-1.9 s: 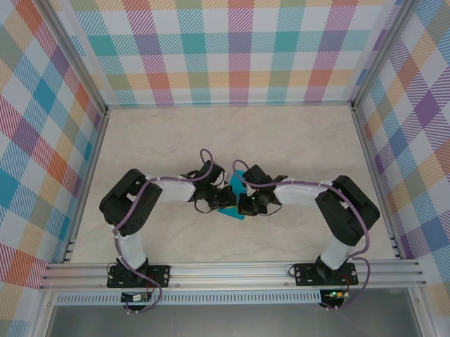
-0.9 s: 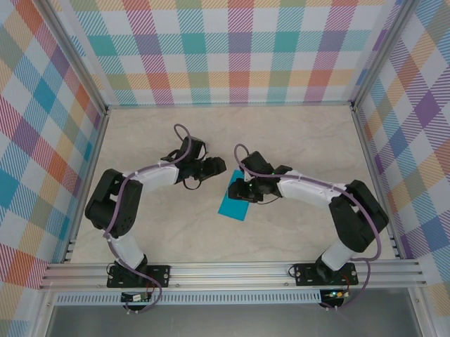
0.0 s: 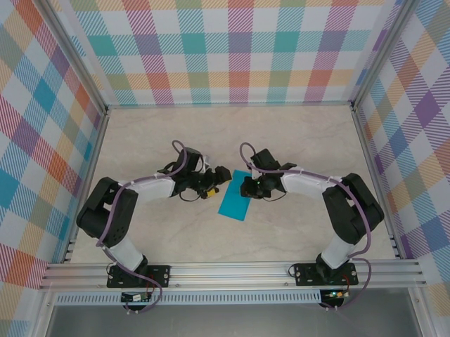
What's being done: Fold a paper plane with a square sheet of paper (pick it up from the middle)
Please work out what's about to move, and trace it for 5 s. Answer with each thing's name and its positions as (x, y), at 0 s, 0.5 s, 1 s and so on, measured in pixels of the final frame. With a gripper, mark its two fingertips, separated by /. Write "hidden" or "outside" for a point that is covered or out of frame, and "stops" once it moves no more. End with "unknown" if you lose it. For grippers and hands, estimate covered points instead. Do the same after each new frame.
teal paper sheet: (238, 195) (238, 194) (239, 194) (239, 193) (234, 189) (225, 183) (217, 177) (218, 181) (221, 186) (224, 188) (225, 189)
robot's left gripper: (219, 190)/(232, 180) (228, 197)/(236, 191) (234, 202)/(240, 199) (238, 199)/(239, 199) (234, 188)/(234, 188) (212, 163)/(212, 163) (212, 179)/(212, 179) (226, 191)/(228, 192) (234, 197)/(241, 201) (236, 201)/(247, 203) (237, 202)/(240, 202)
robot's right gripper: (242, 194)/(244, 194) (247, 195)/(249, 196) (248, 193)/(249, 194) (249, 184)/(260, 188) (259, 179)/(276, 187) (271, 179)/(293, 189) (279, 182)/(302, 194) (286, 182)/(308, 196) (289, 182)/(311, 197) (273, 182)/(288, 192) (251, 191)/(252, 192)

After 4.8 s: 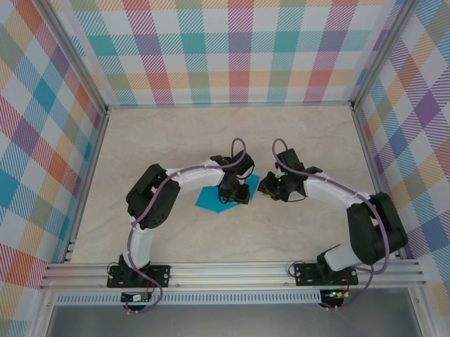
teal paper sheet: (225, 189) (225, 189) (225, 189) (225, 189) (225, 189) (232, 188) (237, 190) (238, 193) (238, 193) (238, 194) (239, 190)
robot's left gripper: (239, 201)/(244, 202) (236, 201)/(239, 201) (202, 190)/(218, 185) (195, 199)/(214, 193) (204, 200)/(222, 195) (224, 195)/(239, 190) (232, 196)/(245, 191) (232, 202)/(241, 198) (229, 202)/(235, 200) (229, 204)/(234, 202) (231, 205)/(236, 203)
robot's right gripper: (260, 190)/(263, 193) (247, 193)/(247, 193) (248, 194)/(248, 194) (249, 194)/(249, 194) (249, 194)/(249, 194) (250, 193)/(250, 193) (268, 186)/(271, 188) (254, 187)/(255, 187) (243, 187)/(243, 187) (239, 182)/(240, 182) (235, 177)/(236, 177)

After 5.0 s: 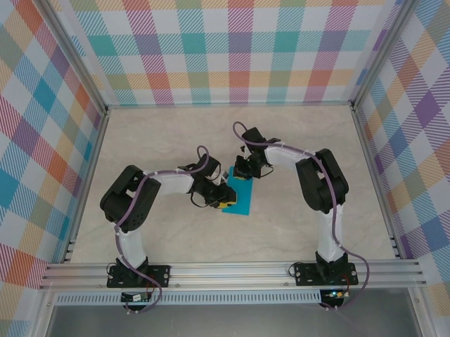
robot's left gripper: (231, 205)/(236, 203) (232, 198)/(237, 196) (230, 200)/(233, 199) (229, 200)/(233, 199) (229, 198)/(233, 196) (230, 196)/(234, 195) (237, 194)/(240, 193) (235, 197)/(239, 196) (235, 196)/(238, 195) (235, 196)/(239, 195) (232, 187)/(234, 187)
robot's right gripper: (235, 177)/(236, 177) (247, 177)/(254, 182) (246, 197)/(253, 202) (246, 199)/(253, 205) (243, 203)/(251, 210) (247, 207)/(247, 207) (254, 205)/(254, 205) (253, 205)/(255, 206) (254, 206)/(254, 206) (243, 198)/(244, 198) (242, 198)/(242, 198)

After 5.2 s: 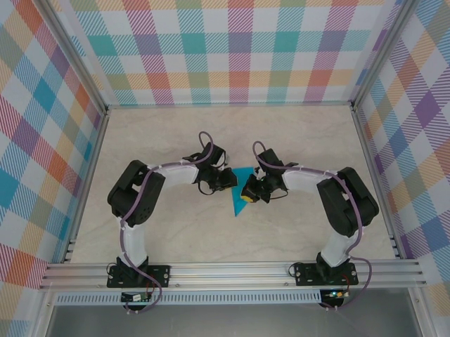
robot's left gripper: (233, 185)/(235, 185) (233, 187)/(235, 186) (233, 187)/(235, 186) (233, 187)/(235, 186) (233, 187)/(235, 186) (233, 187)/(235, 186) (233, 187)/(235, 186) (231, 185)/(234, 184) (218, 184)/(221, 182) (227, 185)/(229, 184) (235, 192)/(235, 192)
robot's right gripper: (242, 197)/(242, 197) (241, 198)/(241, 198) (240, 198)/(240, 198) (238, 196)/(238, 196) (239, 198)/(239, 198) (239, 199)/(239, 199) (239, 199)/(239, 199) (236, 198)/(240, 200) (232, 195)/(240, 200) (236, 198)/(240, 200) (239, 200)/(239, 200)

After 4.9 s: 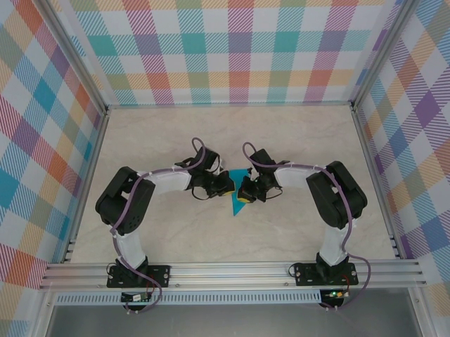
robot's right gripper: (239, 200)/(239, 200) (239, 200)/(239, 200) (239, 200)/(239, 200) (239, 199)/(239, 199) (240, 198)/(240, 198) (244, 194)/(244, 194) (251, 190)/(251, 190) (247, 191)/(247, 191) (235, 206)/(235, 206) (234, 208)/(234, 208) (232, 211)/(232, 211)

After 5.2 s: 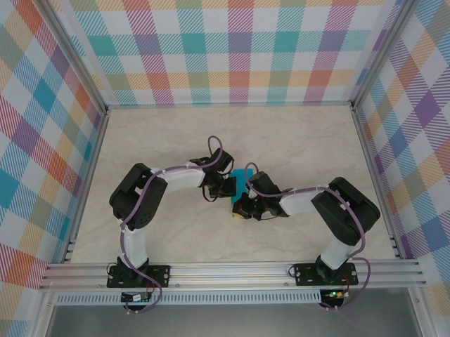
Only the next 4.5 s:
robot's right gripper: (232, 212)/(232, 212) (237, 205)/(237, 205) (242, 191)/(242, 191) (243, 191)/(243, 191) (244, 190)/(244, 190) (244, 195)/(244, 195) (244, 195)/(244, 195) (233, 205)/(233, 205) (229, 210)/(229, 210) (229, 211)/(229, 211)

